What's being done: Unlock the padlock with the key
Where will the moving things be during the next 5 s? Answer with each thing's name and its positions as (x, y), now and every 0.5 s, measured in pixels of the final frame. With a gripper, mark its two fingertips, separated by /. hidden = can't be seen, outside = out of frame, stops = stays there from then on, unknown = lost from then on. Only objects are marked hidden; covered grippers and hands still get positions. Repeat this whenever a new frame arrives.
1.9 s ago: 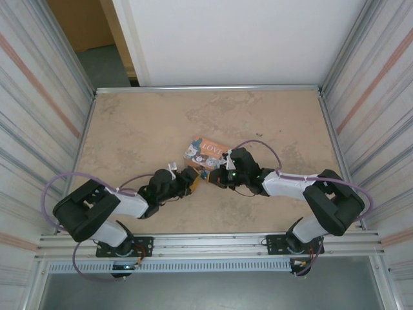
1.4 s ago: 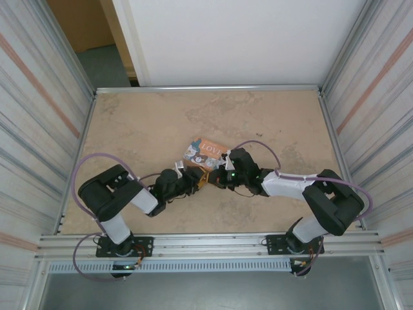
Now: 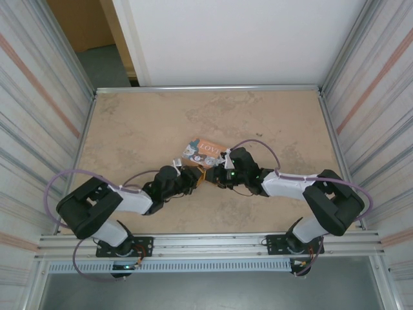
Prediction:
robot's right gripper: (203, 177)/(206, 179) (207, 174)/(215, 173) (208, 191)/(215, 177) (210, 187)/(213, 174) (206, 182)/(207, 175) (204, 178)/(205, 175) (205, 176)/(205, 176) (205, 174)/(205, 174) (206, 173)/(206, 173) (208, 175)/(208, 175) (212, 176)/(212, 176)

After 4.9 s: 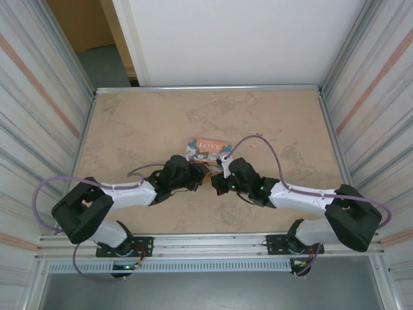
orange LOVE tin box: (208, 155) (212, 155) (216, 156) (217, 157) (217, 157) (217, 157) (217, 157) (217, 157) (216, 155) stops
small blue padlock: (208, 173) (217, 172) (224, 171) (226, 173) (225, 175) (224, 177) (223, 179) (223, 179) (223, 177) stops
small silver key: hidden hidden (228, 175) (230, 177) (227, 180) (224, 183) (221, 185) (221, 184) (220, 182) stops
robot's left gripper: (210, 173)/(211, 172) (205, 178)/(209, 171) (192, 171)/(197, 165) (183, 171)/(189, 165) (181, 172)/(188, 165) (172, 170)/(181, 162) (181, 163)/(191, 155) (193, 160)/(201, 154) (196, 161)/(200, 158) (195, 166)/(201, 162) (189, 159)/(195, 155)
robot's right gripper: (212, 177)/(212, 177) (220, 172)/(220, 172) (229, 175)/(229, 175) (230, 177)/(230, 177) (230, 177)/(233, 179) (235, 167)/(243, 171) (227, 164)/(239, 171) (225, 161)/(237, 168) (223, 155)/(235, 162) (221, 153)/(233, 158) (226, 152)/(238, 155)

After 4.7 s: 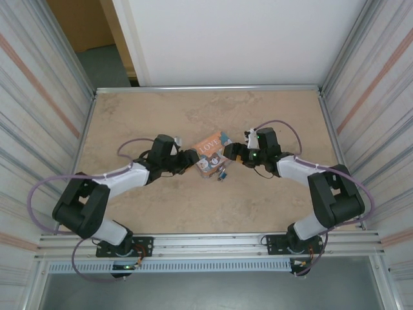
robot's left gripper: (194, 164)/(200, 160) (188, 158)/(194, 154) (199, 157)/(205, 154) (204, 158)/(209, 155) (205, 162)/(211, 159) stops
robot's right gripper: (223, 152)/(234, 157) (228, 157)/(239, 160) (226, 166)/(237, 168) (221, 168)/(231, 169) (220, 167)/(228, 168) (218, 168)/(225, 167) (219, 169)/(225, 168) (218, 170)/(223, 169) (220, 170)/(223, 170) (223, 170)/(223, 170) (225, 171)/(225, 171)

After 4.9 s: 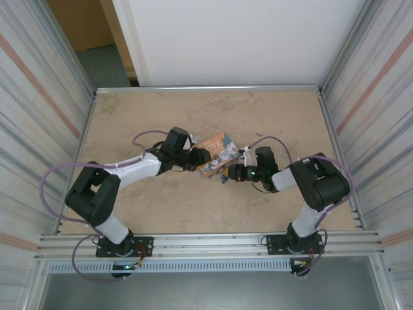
orange LOVE tin box: (216, 156) (212, 155) (211, 155) (208, 154) (205, 152) (203, 149) stops
small blue padlock: (225, 176) (224, 168) (224, 164) (228, 161) (235, 160) (240, 165) (242, 174) (238, 190) (234, 197) (231, 202) (230, 204)
small silver key: (223, 182) (221, 174) (221, 170) (224, 166) (232, 166) (238, 171) (240, 181) (236, 197) (233, 204) (231, 208) (230, 210)
robot's left gripper: (207, 164)/(212, 161) (211, 168)/(216, 165) (211, 168)/(216, 165) (208, 168)/(213, 165) (196, 160)/(200, 156) (192, 157)/(197, 153) (171, 151)/(177, 147) (145, 169)/(156, 164) (141, 173)/(153, 166) stops
robot's right gripper: (224, 171)/(224, 171) (226, 165)/(226, 165) (225, 163)/(225, 163) (231, 158)/(231, 158) (240, 154)/(240, 154) (246, 159)/(246, 159) (245, 170)/(245, 170) (240, 186)/(240, 186) (235, 193)/(235, 193) (231, 197)/(231, 197) (228, 199)/(228, 199)

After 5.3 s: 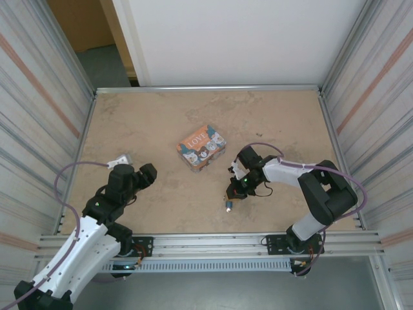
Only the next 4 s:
robot's left gripper: (139, 175)/(152, 168) (138, 175)/(152, 168) (138, 176)/(152, 168) (130, 176)/(147, 166) (120, 175)/(139, 164) (111, 169)/(133, 158) (110, 161)/(133, 154) (115, 150)/(139, 147) (119, 148)/(142, 146)
robot's right gripper: (227, 198)/(227, 198) (227, 198)/(230, 198) (230, 190)/(235, 190) (240, 171)/(250, 170) (256, 158)/(277, 159) (274, 156)/(297, 159) (273, 149)/(295, 150) (274, 147)/(295, 148) (275, 142)/(296, 143)

